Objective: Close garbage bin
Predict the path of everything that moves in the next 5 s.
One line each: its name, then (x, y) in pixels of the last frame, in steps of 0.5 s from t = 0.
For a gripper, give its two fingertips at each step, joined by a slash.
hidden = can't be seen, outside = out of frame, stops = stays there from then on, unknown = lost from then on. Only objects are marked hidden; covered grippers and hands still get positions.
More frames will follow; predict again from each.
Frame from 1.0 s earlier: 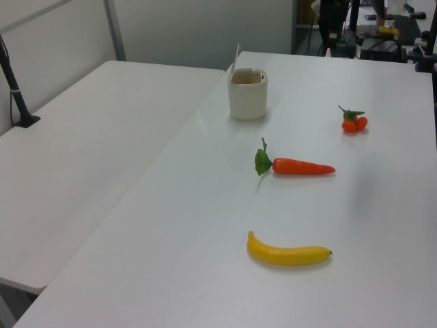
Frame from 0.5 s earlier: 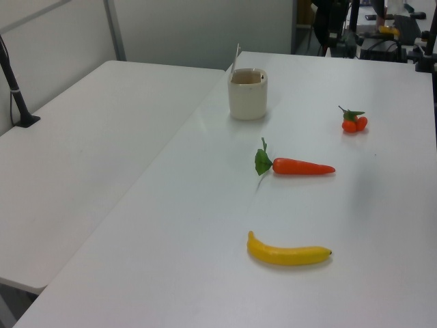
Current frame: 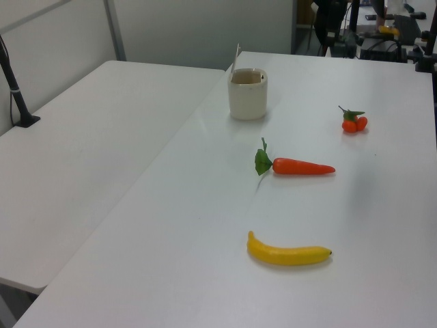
gripper: (334, 36)/(329, 46) (326, 45)/(324, 49) (322, 47)/(322, 47) (312, 44)/(312, 44) (280, 38)/(280, 38) (256, 30)/(256, 30) (243, 31)/(243, 31) (236, 33)/(236, 33) (231, 41)/(231, 41) (233, 44)/(233, 45) (237, 46)/(237, 46)

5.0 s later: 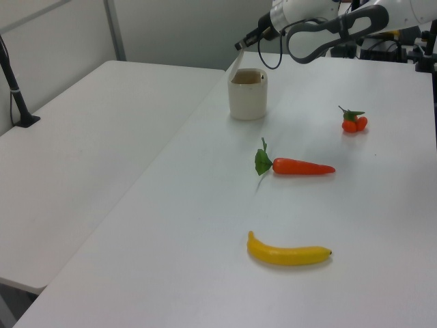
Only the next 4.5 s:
white garbage bin lid: (237, 64) (242, 68) (246, 73) (247, 76) stops
gripper: (238, 46)/(237, 46) (246, 57)/(245, 57) (253, 65)/(253, 65) (257, 73)/(257, 73) (258, 74)/(257, 74) (258, 69)/(258, 70) (268, 47)/(266, 49) (304, 39)/(291, 43) (331, 30)/(311, 35) (337, 41)/(319, 48)

